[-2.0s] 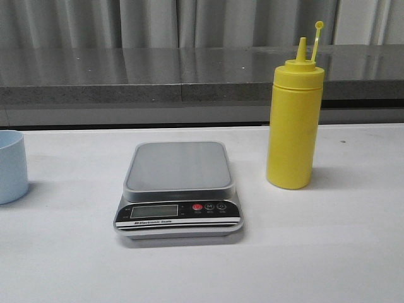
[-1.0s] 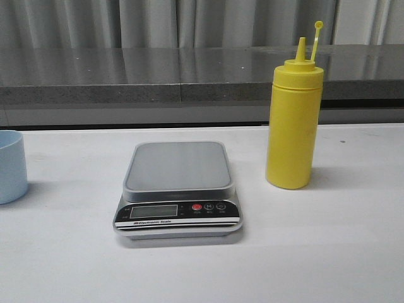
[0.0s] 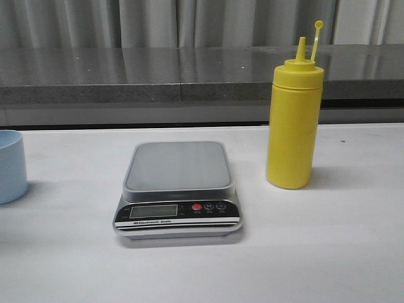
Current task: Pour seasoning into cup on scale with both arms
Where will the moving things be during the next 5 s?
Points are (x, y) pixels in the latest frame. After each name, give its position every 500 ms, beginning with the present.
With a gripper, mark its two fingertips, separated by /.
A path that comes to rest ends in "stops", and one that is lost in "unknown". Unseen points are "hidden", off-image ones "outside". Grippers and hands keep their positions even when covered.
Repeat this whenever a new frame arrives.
light blue plastic cup: (2, 167) (2, 167) (2, 167) (5, 164) (35, 150) (105, 118) (152, 107) (165, 128) (168, 134) stops
robot's left gripper: outside outside outside outside outside (67, 63)/(69, 62) (138, 99)/(141, 99) (149, 115)/(152, 115) (148, 115)/(153, 115) (135, 115)/(167, 114) (100, 43)/(135, 38)

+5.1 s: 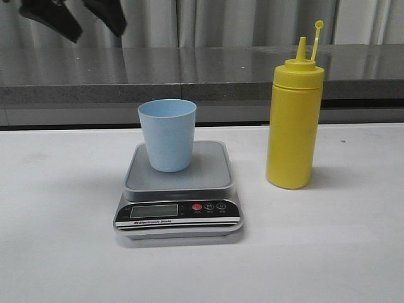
robot's left gripper: (73, 28)/(109, 22) outside outside stops
robot's right gripper: outside outside outside outside outside outside outside outside outside (377, 73)/outside (337, 101)/(383, 93)

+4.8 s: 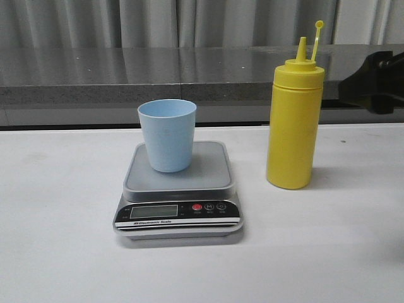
yellow squeeze bottle: (295, 122) (295, 122) (295, 122) (295, 122) (295, 122) (294, 117) (275, 95) (262, 79) (258, 76) (255, 73) (254, 71)
robot's right gripper: (358, 90)/outside (316, 114)/(359, 106) (298, 129)/(337, 121) (279, 119)/(315, 111) (271, 124)/(302, 116) (272, 121)/(300, 114) (269, 96)/(293, 77) (244, 100)/(256, 70) (246, 97)/(244, 62) (255, 99)/(242, 66) (262, 91)/(246, 59)

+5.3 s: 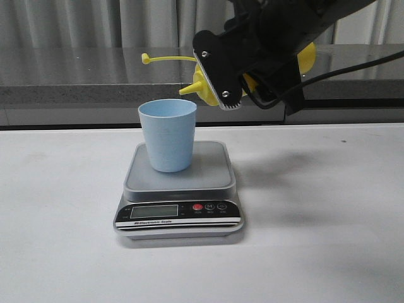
yellow squeeze bottle: (252, 70) (256, 70) (258, 51) (266, 31) (291, 43) (313, 61) (309, 87) (293, 109) (291, 120) stops
robot's right gripper: (253, 89)/(235, 57) (255, 88)/(241, 54) (249, 76)/(242, 40) (247, 44)/(263, 11) (256, 26)/(286, 16) (292, 68)/(327, 60) (284, 87)/(317, 77) (268, 111)/(298, 100) (265, 126)/(294, 116) (261, 128)/(292, 117) (261, 139)/(297, 126)

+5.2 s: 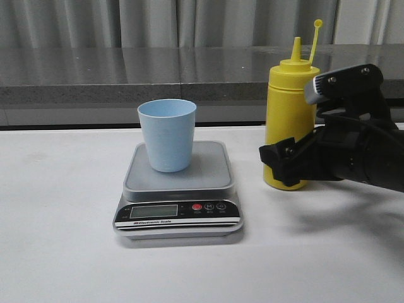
robot's right gripper: (267, 152)/(304, 139) (295, 138)/(337, 127) (372, 52)/outside outside outside stops

